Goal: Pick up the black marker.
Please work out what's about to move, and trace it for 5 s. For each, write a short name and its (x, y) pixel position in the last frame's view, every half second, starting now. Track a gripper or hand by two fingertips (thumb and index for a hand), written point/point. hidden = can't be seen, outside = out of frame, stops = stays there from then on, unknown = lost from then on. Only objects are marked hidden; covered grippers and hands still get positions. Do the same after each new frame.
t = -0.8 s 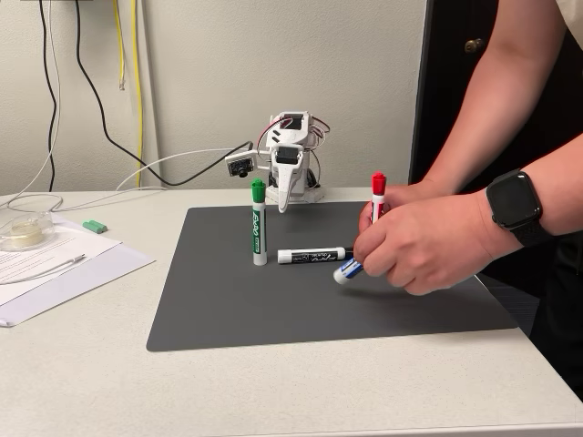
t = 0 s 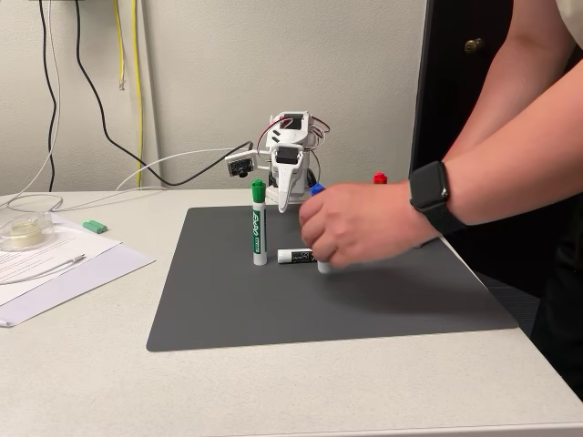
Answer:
blue marker: (322, 229) (318, 234) (315, 239) stops
white robot gripper: (282, 211)/(283, 207) (282, 211)/(283, 207) (282, 211)/(283, 207) (282, 211)/(283, 207) (282, 211)/(283, 207) (284, 207)/(285, 203) (292, 206)/(292, 201) (304, 211)/(302, 207) (314, 229)/(310, 224) (323, 245)/(318, 240) (326, 249)/(320, 246)
hand on the left: (315, 218)/(303, 228) (312, 244)/(301, 254) (310, 269)/(299, 281) outside outside outside outside outside outside outside outside
hand on the right: (384, 221)/(366, 232) (406, 207)/(392, 215) (428, 193)/(418, 198) outside outside outside outside outside outside outside outside

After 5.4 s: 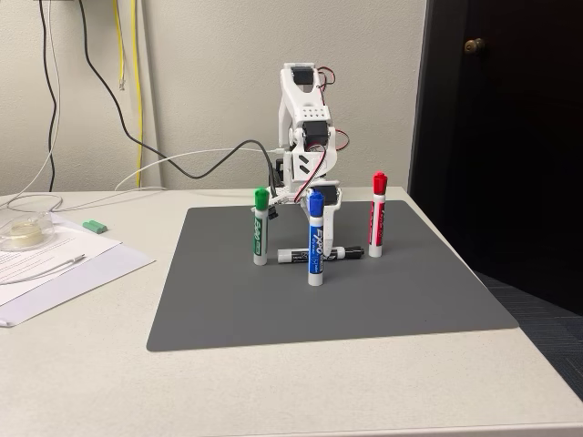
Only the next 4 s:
black marker: (321, 255) (319, 253) (318, 245) (304, 204) (289, 162) (277, 129) (275, 130) stops
green marker: (261, 227) (254, 283) (231, 286) (236, 285) (240, 285) (243, 284) stops
white robot gripper: (327, 257)/(322, 250) (326, 256)/(322, 249) (324, 248)/(320, 242) (309, 203)/(306, 204) (294, 159)/(293, 165) (281, 124)/(282, 135) (278, 125)/(279, 136) stops

